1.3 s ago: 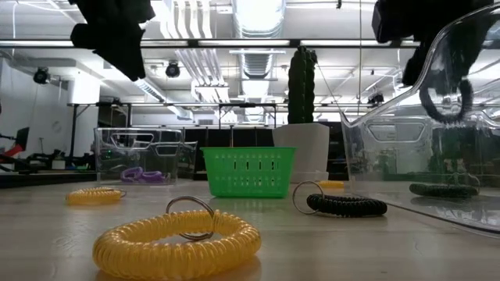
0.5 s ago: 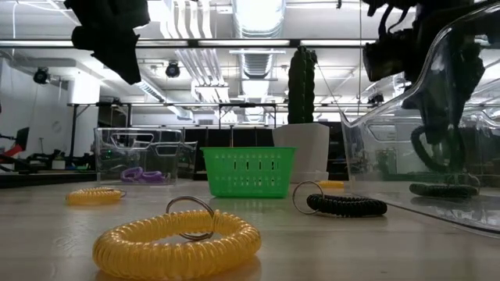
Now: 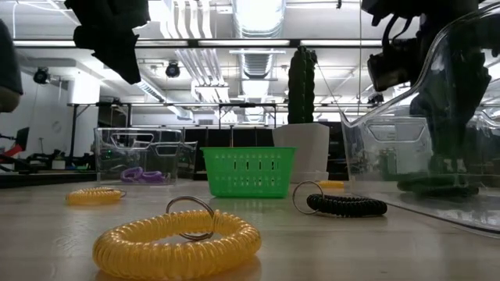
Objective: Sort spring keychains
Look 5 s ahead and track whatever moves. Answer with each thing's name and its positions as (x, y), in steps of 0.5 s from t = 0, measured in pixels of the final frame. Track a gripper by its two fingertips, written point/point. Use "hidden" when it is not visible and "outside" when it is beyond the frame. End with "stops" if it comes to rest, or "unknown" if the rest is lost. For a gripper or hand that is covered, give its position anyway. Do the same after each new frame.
robot's left gripper: (134, 79)/(139, 79) (148, 73)/(153, 72) (186, 48)/(190, 42) (220, 44)/(223, 32) (245, 5)/outside (282, 5)/outside (307, 50)/(323, 28) (299, 120)/(315, 113) (295, 153)/(312, 149) (317, 144)/(336, 137) (311, 152)/(331, 145)
robot's right gripper: (446, 151)/(443, 155) (407, 67)/(404, 76) (392, 6)/(390, 13) (401, 26)/(399, 33) (398, 20)/(396, 26) (402, 12)/(400, 18) outside/(408, 5) stops

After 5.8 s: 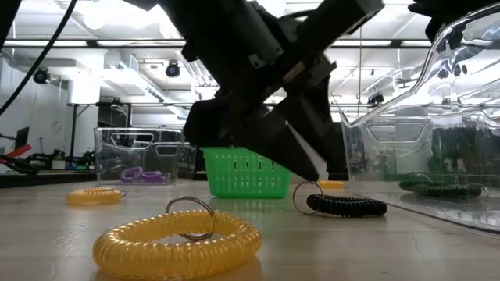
black spring keychain: (344, 205) (344, 205) (336, 204) (316, 204) (296, 204) (288, 203) (283, 203) (274, 203) (263, 202) hidden hidden
robot's left gripper: (316, 163)/(336, 154) (303, 174)/(324, 167) (314, 170)/(335, 161) (288, 186)/(308, 180) (275, 185)/(296, 179) (257, 190)/(277, 186) (254, 194)/(275, 190) (235, 219)/(251, 217) (230, 198)/(231, 198) (251, 65)/(251, 65) outside

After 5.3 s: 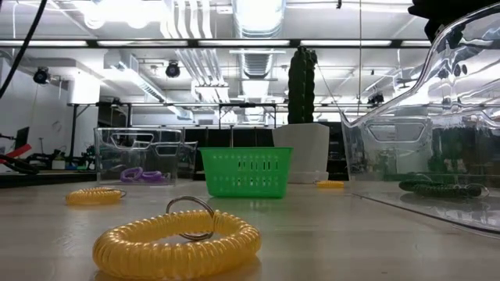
black spring keychain: hidden hidden (331, 9) (327, 15) (323, 17) (320, 20) (320, 22) (322, 22) (327, 27) (337, 35) (376, 38)
robot's left gripper: outside outside (316, 14)/(316, 14) (310, 18)/(310, 18) (306, 17)/(306, 17) (303, 20)/(303, 20) (303, 20)/(303, 20) (306, 19)/(307, 19) (307, 20)/(314, 15) (295, 24)/(305, 19) (223, 69)/(231, 68)
robot's right gripper: (413, 4)/(409, 10) outside outside/(382, 13) outside/(355, 9) outside/(334, 11) (325, 7)/(331, 21) (325, 19)/(330, 26) (328, 23)/(328, 23) (328, 23)/(328, 23) (340, 37)/(340, 37) (379, 29)/(379, 30)

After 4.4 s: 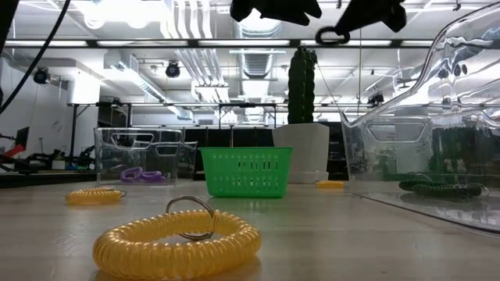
black spring keychain: (332, 36) (359, 31) (445, 66) (442, 100) (440, 123) (438, 129) (426, 155) (414, 180) stops
robot's left gripper: (301, 21)/(312, 15) (242, 60)/(250, 58) (197, 78)/(205, 80) (154, 71)/(163, 70) (157, 68)/(165, 63) (161, 72)/(168, 67) (179, 71)/(184, 61) (173, 48)/(176, 37) (167, 48)/(169, 35) stops
robot's right gripper: (335, 32)/(335, 32) (360, 31)/(360, 32) (454, 57)/(454, 57) (439, 100)/(439, 100) (429, 113)/(429, 113) (429, 115)/(429, 116) (427, 123)/(427, 124) (419, 118)/(420, 126) (389, 80)/(388, 88) (338, 50)/(339, 57) (334, 81)/(340, 88)

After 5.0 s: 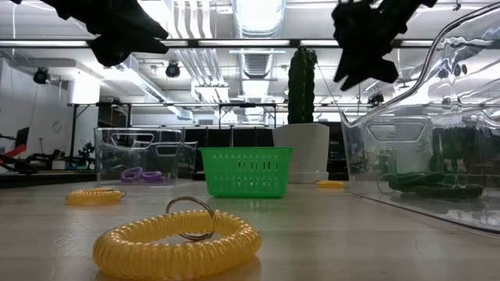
robot's right gripper: (334, 81)/(340, 88) (328, 126)/(337, 133) (317, 146)/(328, 152) (337, 150)/(347, 155) (338, 160)/(348, 164) (319, 156)/(329, 163) (319, 172)/(329, 177) (317, 174)/(327, 177) (320, 186)/(332, 188) (323, 187)/(331, 188) (329, 188)/(330, 188)

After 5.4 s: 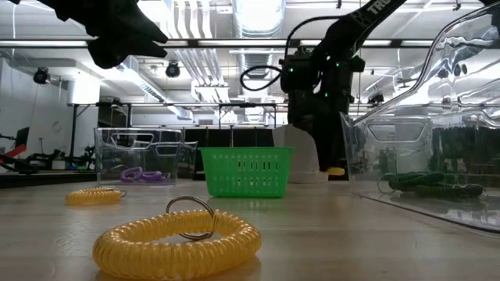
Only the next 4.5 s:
yellow spring keychain: (332, 171) (320, 104) hidden hidden hidden hidden (262, 97) (263, 131) (262, 141) (256, 158)
robot's left gripper: (166, 50)/(168, 38) (166, 50)/(168, 38) (166, 49)/(168, 38) (166, 50)/(168, 38) (166, 50)/(168, 38) (166, 50)/(169, 37) (163, 55)/(166, 43) (154, 64)/(157, 51) (135, 85)/(137, 74) (120, 95)/(122, 85)
robot's right gripper: (323, 171)/(324, 171) (317, 101)/(317, 102) outside outside outside (266, 0)/(266, 1) (260, 97)/(260, 97) (262, 133)/(262, 133) (261, 138)/(261, 138) (257, 133)/(258, 137)

